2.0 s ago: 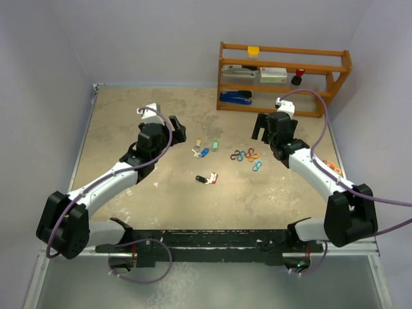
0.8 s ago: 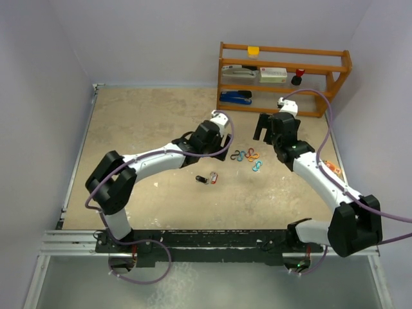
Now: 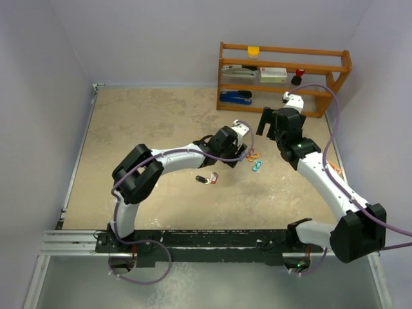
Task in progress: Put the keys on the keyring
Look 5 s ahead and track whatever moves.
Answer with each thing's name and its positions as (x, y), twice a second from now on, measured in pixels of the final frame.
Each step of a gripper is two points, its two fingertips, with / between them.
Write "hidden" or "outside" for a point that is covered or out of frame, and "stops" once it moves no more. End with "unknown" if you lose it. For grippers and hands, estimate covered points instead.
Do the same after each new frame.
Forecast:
robot's left gripper: (226, 151)/(238, 160) (244, 159)/(255, 170) (251, 164)/(260, 174) (254, 163)/(263, 172) (256, 162)/(263, 170) (256, 163)/(261, 167) (256, 163)/(260, 167) (258, 164)/(259, 165) (253, 164)/(254, 165) (239, 142)/(240, 143) (195, 139)/(196, 139)
robot's right gripper: (262, 124)/(286, 129) (270, 111)/(294, 117) (274, 107)/(299, 114) (276, 106)/(301, 113) (276, 106)/(301, 113) (276, 106)/(301, 113) (276, 106)/(301, 113) (276, 106)/(301, 113) (277, 106)/(302, 113) (274, 111)/(299, 117) (242, 131)/(264, 130)

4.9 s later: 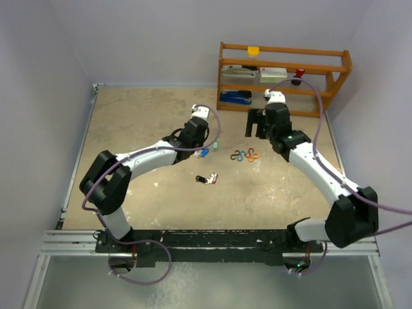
light blue S-shaped carabiner: hidden hidden hidden hidden hidden hidden hidden (182, 145) (188, 145) (194, 144) (194, 145)
robot's left gripper: (197, 139)/(198, 139) (184, 144)/(185, 144) (183, 144)/(184, 144) (178, 144)/(179, 144) (176, 145)/(177, 145) (175, 145)/(176, 145) (175, 145)/(176, 145) (178, 146)/(179, 146) (187, 145)/(188, 145) (195, 145)/(196, 145) (194, 146)/(195, 146)
robot's right gripper: (247, 127)/(269, 127) (222, 147)/(239, 143) (212, 149)/(227, 145) (207, 153)/(215, 150) (202, 154)/(208, 152) (200, 154)/(205, 152) (202, 154)/(202, 154) (203, 147)/(203, 147) (199, 149)/(199, 149) stops

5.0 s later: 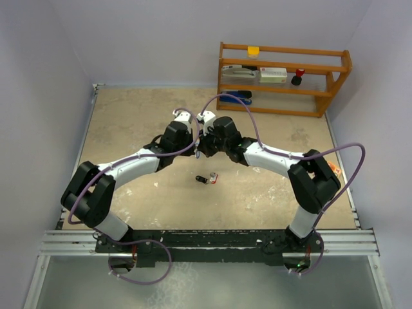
light blue S-shaped carabiner: (194, 145) (194, 145) (194, 145) (194, 145) (195, 145) (195, 145) (195, 146) (195, 147) (188, 143) (178, 133) (172, 128)
key with blue tag: (198, 151) (198, 151) (197, 151) (197, 151) (197, 151) (198, 151) (198, 152) (196, 152) hidden (174, 132) (172, 132)
robot's left gripper: (194, 146)/(195, 147) (194, 148)/(195, 148) (194, 148)/(195, 148) (194, 148)/(195, 148) (194, 148)/(195, 148) (194, 149)/(195, 149) (194, 150)/(195, 150) (194, 151)/(195, 151) (189, 146)/(190, 146) (176, 131)/(177, 131) (171, 129)/(173, 128)
robot's right gripper: (198, 148)/(198, 148) (198, 147)/(198, 147) (198, 148)/(198, 148) (198, 148)/(198, 148) (198, 148)/(198, 148) (199, 149)/(199, 149) (200, 149)/(200, 149) (200, 148)/(208, 143) (218, 132)/(238, 128) (225, 131)/(247, 128) (226, 132)/(248, 128)

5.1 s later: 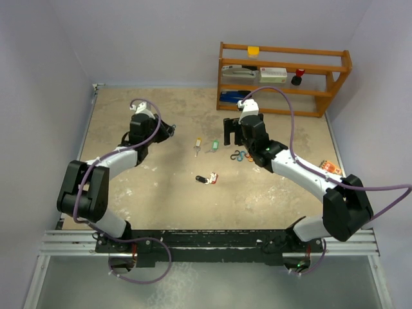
light blue S-shaped carabiner: (172, 128) (179, 130) (185, 131) (191, 132) hidden (191, 132) hidden (191, 132) stops
key with blue tag: (171, 132) (177, 133) (181, 131) (185, 130) hidden hidden (185, 130) stops
robot's left gripper: (172, 129)/(174, 129) (176, 130)/(178, 129) (179, 125)/(182, 123) (177, 122)/(184, 118) (187, 138)/(197, 136) (185, 142)/(195, 141) (207, 143)/(218, 144) (222, 150)/(232, 154) (227, 150)/(237, 156) stops
robot's right gripper: (226, 132)/(248, 128) (226, 132)/(248, 128) (226, 132)/(248, 128) (225, 133)/(247, 130) (226, 137)/(247, 134) (230, 138)/(252, 136) (247, 133)/(269, 136) (261, 126)/(283, 132) (265, 125)/(286, 132) stops

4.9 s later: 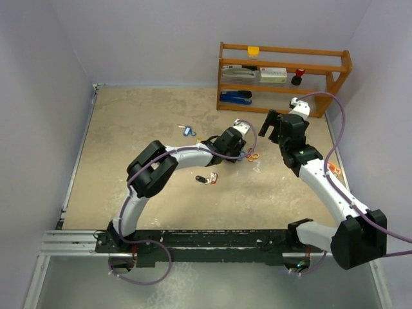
robot's left gripper: (229, 151)/(236, 155) (233, 151)/(235, 152) (231, 151)/(232, 151) (198, 132)/(199, 132) (186, 136)/(187, 136) (186, 136)/(187, 136) (186, 135)/(187, 135) (186, 135)/(187, 135) (187, 135)/(188, 135) (190, 138)/(191, 138) (198, 142)/(199, 142)
robot's right gripper: (264, 125)/(286, 132) (265, 125)/(287, 132) (263, 126)/(285, 132) (240, 136)/(258, 136) (219, 145)/(230, 144) (216, 147)/(224, 146) (214, 148)/(220, 147) (213, 148)/(217, 148) (215, 148)/(215, 148) (216, 146)/(216, 146) (211, 144)/(211, 144)

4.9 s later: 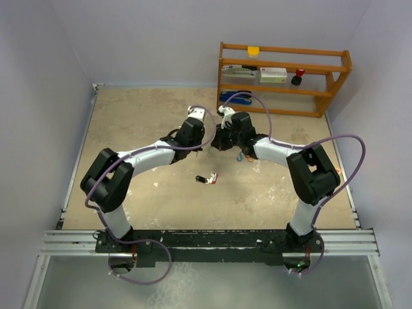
key with green tag: (211, 147) (210, 149) (210, 149) (211, 149) (212, 150) (210, 149) hidden hidden (181, 140) (173, 139) (169, 135)
robot's left gripper: (197, 141)/(198, 142) (203, 141)/(204, 141) (206, 142)/(207, 142) (208, 143)/(209, 143) (208, 143)/(209, 143) (208, 142)/(209, 142) (207, 141)/(208, 141) (202, 136)/(203, 136) (183, 132)/(185, 132) (170, 132)/(171, 132) (167, 127)/(169, 127)
robot's right gripper: (211, 144)/(211, 144) (210, 145)/(210, 145) (211, 145)/(211, 145) (211, 143)/(211, 143) (211, 144)/(211, 144) (210, 144)/(210, 144) (209, 146)/(210, 145) (210, 146)/(219, 141) (218, 141)/(234, 136) stops

